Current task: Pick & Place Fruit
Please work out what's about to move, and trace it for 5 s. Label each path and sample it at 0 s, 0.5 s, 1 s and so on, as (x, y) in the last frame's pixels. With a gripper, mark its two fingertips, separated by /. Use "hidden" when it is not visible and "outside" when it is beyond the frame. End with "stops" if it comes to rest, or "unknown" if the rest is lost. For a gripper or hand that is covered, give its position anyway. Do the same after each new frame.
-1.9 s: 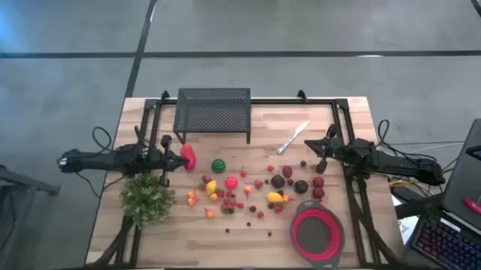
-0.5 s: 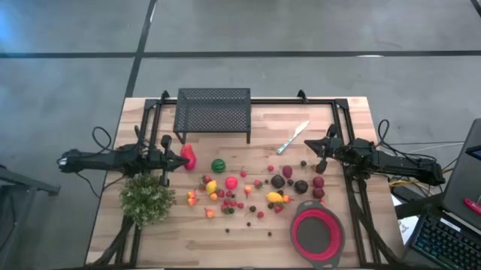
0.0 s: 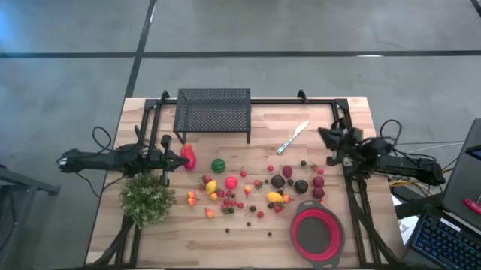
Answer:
robot's left gripper: (187, 161)/(187, 161) (187, 161)/(187, 161) (187, 161)/(187, 161) (179, 142)/(179, 143) (172, 141)/(172, 142) (188, 139)/(188, 140) (198, 151)/(198, 151) (199, 176)/(198, 177) (211, 165)/(210, 166) (208, 142)/(208, 143) (203, 133)/(203, 134)
robot's right gripper: (320, 127)/(320, 127) (334, 122)/(334, 122) (318, 120)/(318, 120) (287, 122)/(287, 122) (288, 133)/(288, 133) (292, 153)/(292, 153) (302, 175)/(303, 171) (308, 186)/(309, 176) (311, 192)/(312, 181) (315, 208)/(317, 197) (328, 215)/(332, 207)

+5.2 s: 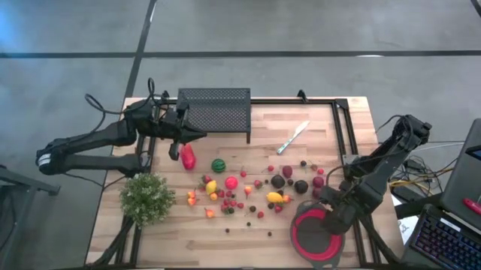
red and gray colander: (317, 234) (317, 234) (317, 234) (321, 236) (299, 207) (280, 169) (260, 137) (239, 110) (235, 104) (233, 103) (230, 102)
robot's right gripper: (328, 217)/(332, 208) (325, 218)/(329, 209) (327, 217)/(329, 214) (329, 216)/(330, 216) (310, 187)/(310, 186) (294, 148)/(295, 147) (269, 112)/(269, 111) (252, 92)/(252, 92) (250, 93)/(251, 93) (250, 92)/(250, 91) (244, 91)/(247, 88)

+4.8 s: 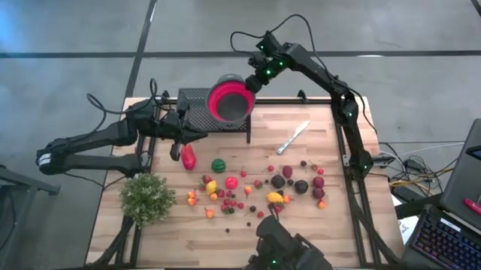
robot's left gripper: (203, 133)/(203, 134) (203, 133)/(203, 134) (203, 133)/(203, 134) (204, 132)/(202, 139) (200, 133)/(198, 145) (197, 132)/(197, 143) (206, 145)/(206, 156) (210, 154)/(210, 164) (213, 158)/(214, 168) (217, 157)/(219, 171) (219, 157)/(222, 171)
robot's right gripper: (246, 90)/(248, 89) (245, 86)/(249, 82) (258, 90)/(260, 83) (273, 106)/(273, 100) (286, 129)/(286, 125) (291, 138)/(291, 135) (290, 146)/(290, 144) (292, 145)/(292, 144) (294, 142)/(294, 141) stops

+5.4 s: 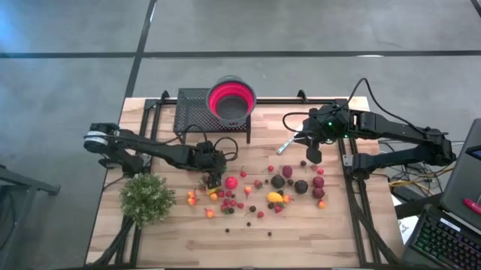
robot's left gripper: (221, 160)/(224, 173) (223, 160)/(226, 174) (223, 164)/(226, 177) (219, 162)/(223, 178) (215, 163)/(218, 180) (213, 165)/(216, 181) (221, 165)/(223, 182) (224, 166)/(226, 181) (221, 169)/(223, 181) (221, 165)/(222, 179) (238, 148)/(238, 164)

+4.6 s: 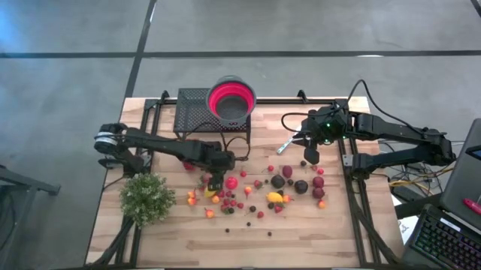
green toy watermelon: hidden hidden hidden (226, 94) (225, 98) hidden (222, 100) (227, 99) (234, 99) stops
robot's left gripper: (223, 163)/(224, 177) (240, 141)/(241, 156) (238, 96)/(243, 111) (225, 84)/(233, 95) (224, 90)/(231, 101) (224, 85)/(233, 98) (223, 83)/(230, 98) (225, 113)/(229, 130) (227, 149)/(227, 168) (234, 165)/(233, 182) (233, 170)/(233, 186)

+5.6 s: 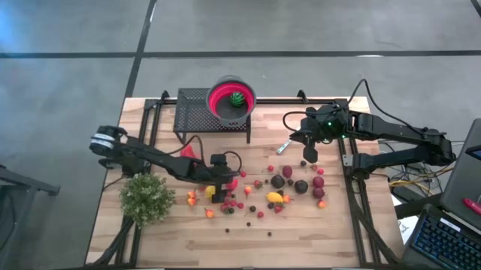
red toy apple: (232, 182) (232, 182) (232, 182) (233, 182) (236, 182) (239, 182) (252, 160) (241, 111) (236, 103) (234, 108) (233, 112)
yellow toy lemon: (210, 191) (210, 191) (202, 190) (188, 190) (183, 196) (179, 202) (173, 205) stops
robot's left gripper: (235, 173)/(235, 189) (236, 176)/(235, 192) (234, 175)/(234, 190) (236, 175)/(236, 189) (237, 177)/(237, 189) (244, 176)/(243, 188) (256, 156)/(255, 171) (241, 98)/(245, 112) (222, 84)/(228, 95) (223, 84)/(230, 96) (225, 82)/(232, 96)

